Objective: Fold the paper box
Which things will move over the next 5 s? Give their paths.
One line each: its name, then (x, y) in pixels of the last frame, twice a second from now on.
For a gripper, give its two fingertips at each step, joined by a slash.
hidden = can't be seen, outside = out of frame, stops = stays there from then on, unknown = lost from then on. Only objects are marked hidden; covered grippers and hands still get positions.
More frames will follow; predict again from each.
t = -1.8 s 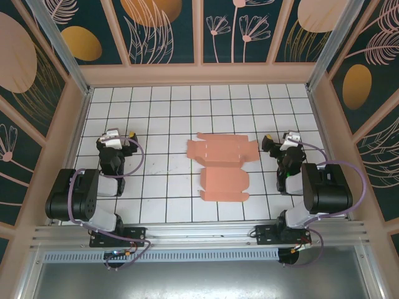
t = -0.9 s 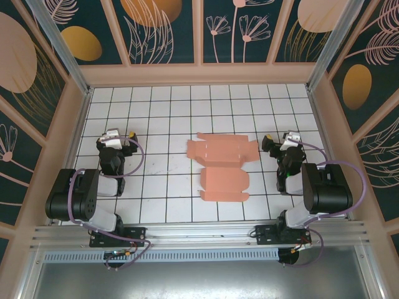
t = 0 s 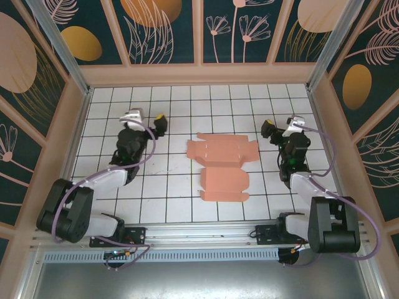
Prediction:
pink paper box: (223, 164) (223, 164) (221, 161) (212, 143) (209, 141) (208, 141) (206, 148) (204, 158) (201, 157) (198, 150) (196, 145)
robot's left gripper: (140, 115)/(161, 114) (200, 141)/(210, 136) (196, 140)/(207, 134) (197, 113)/(210, 109) (180, 115)/(197, 110) (168, 137)/(185, 131) (170, 132)/(187, 126) (182, 143)/(197, 139) (183, 159)/(197, 155) (179, 142)/(195, 141) (187, 145)/(196, 143)
robot's right gripper: (269, 121)/(290, 125) (266, 125)/(285, 130) (264, 127)/(283, 133) (256, 129)/(275, 133) (240, 120)/(257, 124) (217, 115)/(232, 117) (222, 137)/(237, 140) (225, 139)/(240, 143) (222, 134)/(238, 137) (233, 135)/(247, 140) (227, 133)/(240, 138)

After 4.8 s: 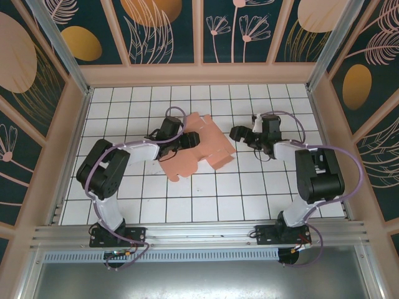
pink paper box: (196, 146) (196, 145) (197, 144) (198, 143) (199, 141) (201, 138) (203, 134) (203, 132) (203, 131) (203, 129) (199, 135)
robot's left gripper: (186, 141)/(197, 139) (188, 145)/(196, 143) (189, 145)/(197, 144) (190, 145)/(197, 144) (189, 145)/(199, 143) (168, 138)/(184, 134) (163, 141)/(181, 136) (163, 142)/(181, 136) (163, 142)/(181, 136) (167, 124)/(185, 120) (177, 112)/(194, 111)
robot's right gripper: (231, 133)/(244, 138) (222, 134)/(231, 137) (217, 131)/(224, 133) (221, 130)/(222, 131) (221, 132)/(221, 132) (225, 128)/(225, 128) (228, 128)/(228, 128) (229, 124)/(229, 124) (230, 124)/(230, 124) (228, 119)/(228, 119) (222, 123)/(222, 123)

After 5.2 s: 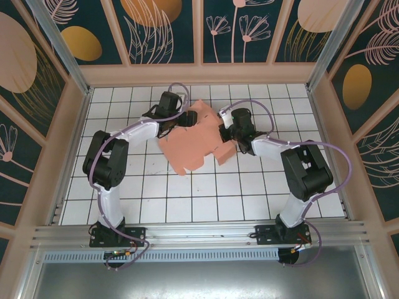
pink paper box: (197, 138) (198, 148) (198, 149) (198, 149) (200, 151) (200, 150) (199, 145) (198, 144) (197, 149) stops
robot's left gripper: (178, 115)/(193, 117) (182, 124)/(193, 129) (184, 129)/(193, 133) (188, 132)/(193, 135) (189, 141)/(195, 143) (192, 144)/(196, 145) (192, 139)/(195, 140) (190, 139)/(196, 140) (189, 109)/(203, 108) (194, 113)/(204, 112) (197, 116)/(205, 116)
robot's right gripper: (222, 125)/(222, 125) (221, 132)/(221, 132) (221, 133)/(221, 133) (221, 133)/(221, 133) (222, 134)/(222, 134) (222, 134)/(222, 134) (222, 131)/(222, 131) (220, 131)/(220, 131) stops

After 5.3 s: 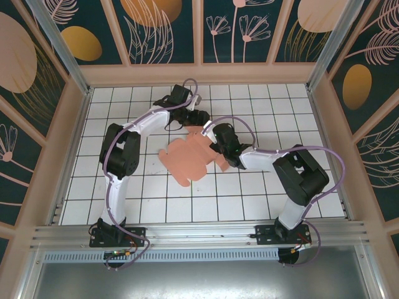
pink paper box: (196, 151) (195, 152) (195, 153) (195, 152) (195, 152) (195, 151) (195, 150) (195, 150) (199, 146) (204, 143) (206, 142)
robot's left gripper: (197, 122)/(208, 122) (203, 124)/(210, 123) (205, 125)/(207, 124) (205, 122)/(207, 121) (204, 123)/(208, 120) (204, 122)/(209, 120) (205, 121)/(208, 120) (202, 122)/(210, 118) (180, 110)/(197, 104) (156, 110)/(174, 104) (150, 111)/(167, 106)
robot's right gripper: (218, 133)/(218, 133) (217, 134)/(218, 133) (218, 135)/(218, 135) (217, 133)/(217, 133) (218, 133)/(218, 133) (218, 133)/(218, 133) (217, 132)/(217, 132) (217, 132)/(217, 132) (220, 129)/(220, 129) (223, 126)/(223, 126) (216, 124)/(216, 123)

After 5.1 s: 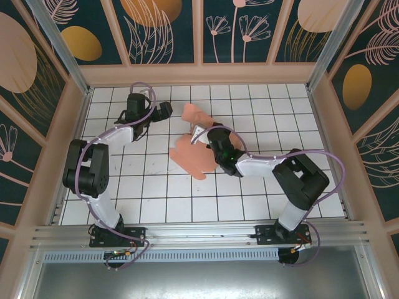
pink paper box: (206, 142) (206, 145) (205, 147) (204, 147) (202, 147) (201, 147) stops
robot's left gripper: (150, 112)/(168, 107) (152, 113)/(169, 109) (157, 106)/(172, 103) (166, 111)/(177, 109) (173, 121)/(182, 121) (178, 121)/(187, 121) (180, 117)/(189, 117) (177, 126)/(186, 126) (182, 124)/(188, 126) (184, 127)/(189, 128) (186, 128)/(190, 130)

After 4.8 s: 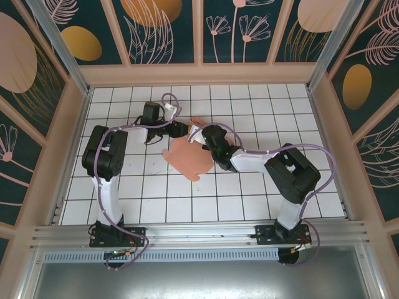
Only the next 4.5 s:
pink paper box: (199, 148) (198, 147) (196, 147) (193, 145) (191, 145) (191, 145) (194, 144) (197, 145) stops
robot's left gripper: (186, 127)/(190, 129) (185, 128)/(190, 130) (183, 127)/(188, 129) (181, 125)/(187, 128) (179, 122)/(185, 124) (174, 123)/(180, 125) (162, 115)/(171, 114) (163, 117)/(171, 116) (168, 120)/(175, 120) (174, 124)/(181, 126)

